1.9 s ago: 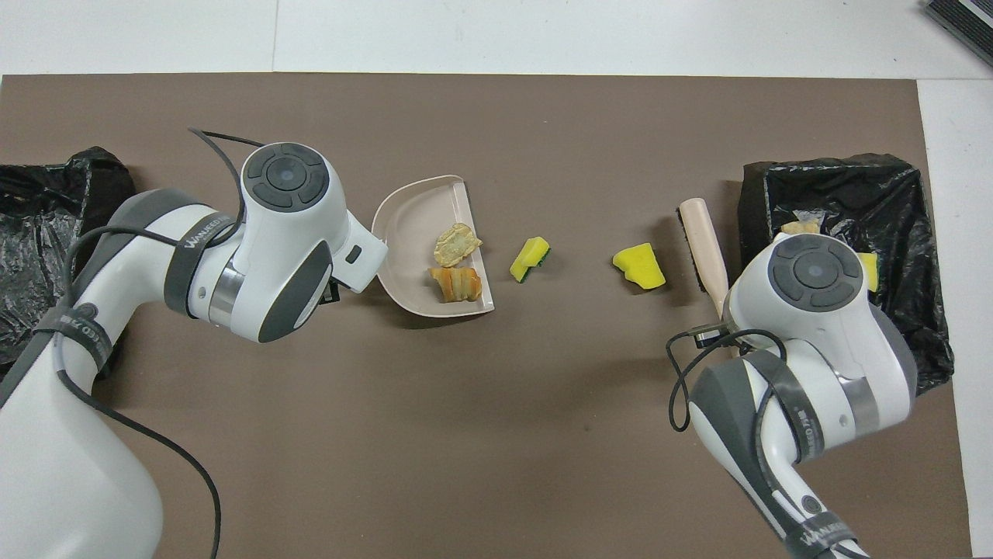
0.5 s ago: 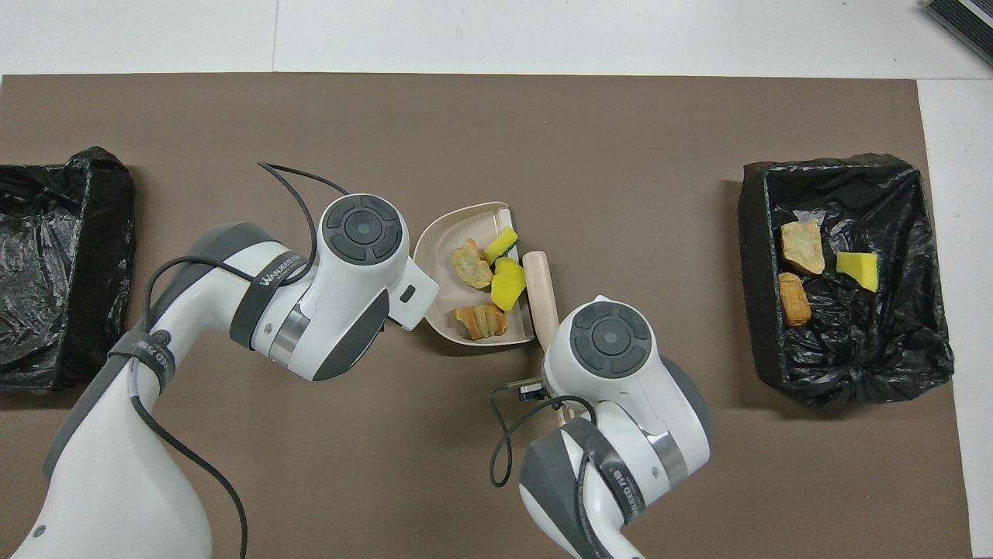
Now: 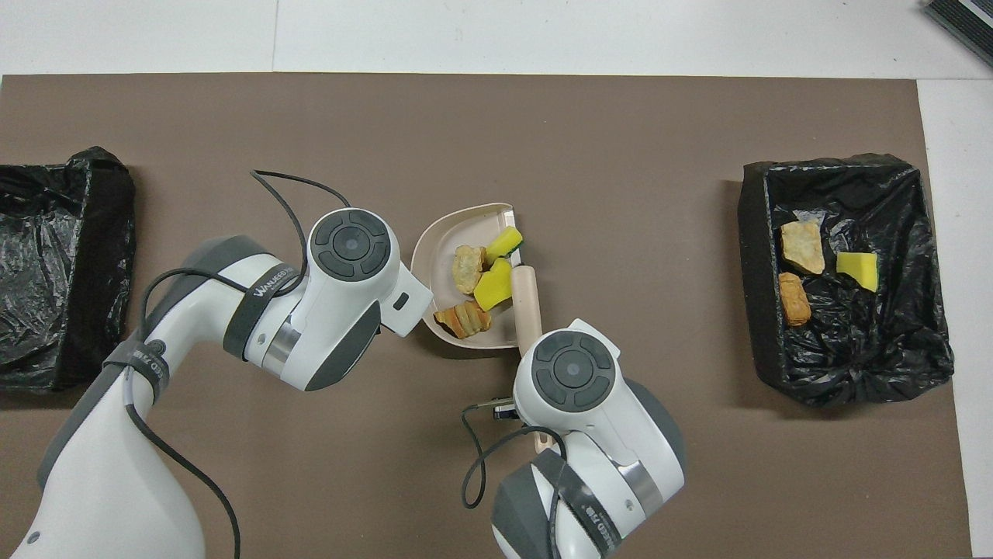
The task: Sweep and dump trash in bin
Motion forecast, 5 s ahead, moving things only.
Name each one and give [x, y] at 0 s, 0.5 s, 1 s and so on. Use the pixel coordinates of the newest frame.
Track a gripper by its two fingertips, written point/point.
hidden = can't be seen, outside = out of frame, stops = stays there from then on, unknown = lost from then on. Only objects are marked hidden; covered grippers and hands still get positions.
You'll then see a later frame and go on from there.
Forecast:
beige dustpan: [452, 279] [450, 279] [440, 273] [430, 264] [404, 249] [333, 230] [211, 220] [88, 228] [3, 262] [3, 256] [2, 236]
beige hand brush: [531, 360] [523, 369] [521, 369] [532, 362] [543, 352] [543, 344] [506, 367] [439, 427] [436, 444] [445, 444] [445, 442]
yellow sponge piece: [493, 286] [489, 289] [483, 283] [480, 272] [453, 253] [381, 234] [262, 226] [148, 234] [15, 273] [2, 278] [32, 254]
yellow and green sponge piece: [504, 244] [501, 247] [490, 240] [475, 230] [441, 213] [363, 187] [234, 172] [112, 175] hidden hidden hidden
pale bread piece: [467, 267] [467, 269] [457, 262] [446, 253] [418, 238] [344, 219] [220, 212] [97, 223] [5, 247] hidden hidden
golden croissant piece: [462, 318] [461, 320] [453, 313] [446, 303] [418, 289] [344, 274] [223, 270] [112, 278] hidden hidden hidden
robot's left gripper: [368, 302]/[365, 284] [366, 299]/[364, 281] [359, 297]/[356, 279] [357, 289]/[354, 271] [320, 276]/[317, 258] [232, 256]/[230, 237] [113, 242]/[114, 222] outside outside outside outside
robot's right gripper: [548, 410]/[532, 411] [535, 424]/[518, 426] [535, 423]/[518, 424] [552, 417]/[534, 418] [561, 405]/[543, 405] [562, 403]/[544, 403] [498, 426]/[479, 423] [449, 485]/[431, 485] [448, 497]/[431, 498] [457, 497]/[440, 498] [461, 492]/[435, 493]

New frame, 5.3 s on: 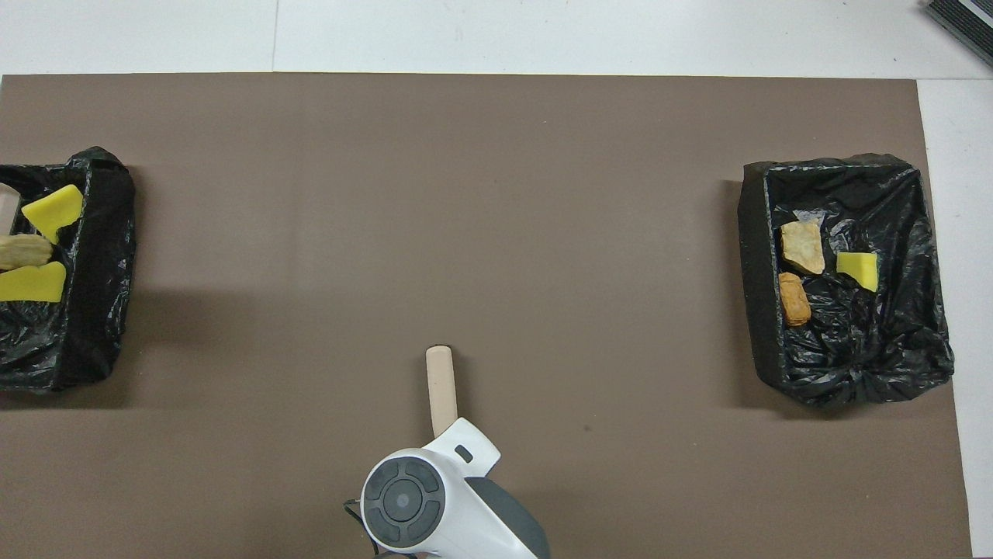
beige dustpan: [2, 227] hidden hidden [43, 225] [175, 204] [308, 192] [419, 203] [452, 230] stops
robot's left gripper: outside outside outside outside [55, 254]/[46, 232] [255, 270]/[237, 257] [401, 293]/[381, 289] [460, 308]/[436, 307] [408, 251]/[345, 255] [275, 203]/[209, 202] [169, 214]/[97, 210]
robot's right gripper: [470, 484]/[421, 486] [514, 420]/[450, 412] [646, 355]/[571, 336] [818, 284]/[731, 265] [900, 245]/[806, 226] [953, 243]/[857, 228] [950, 260]/[854, 246] [939, 261]/[844, 248] [928, 261]/[833, 250] stops

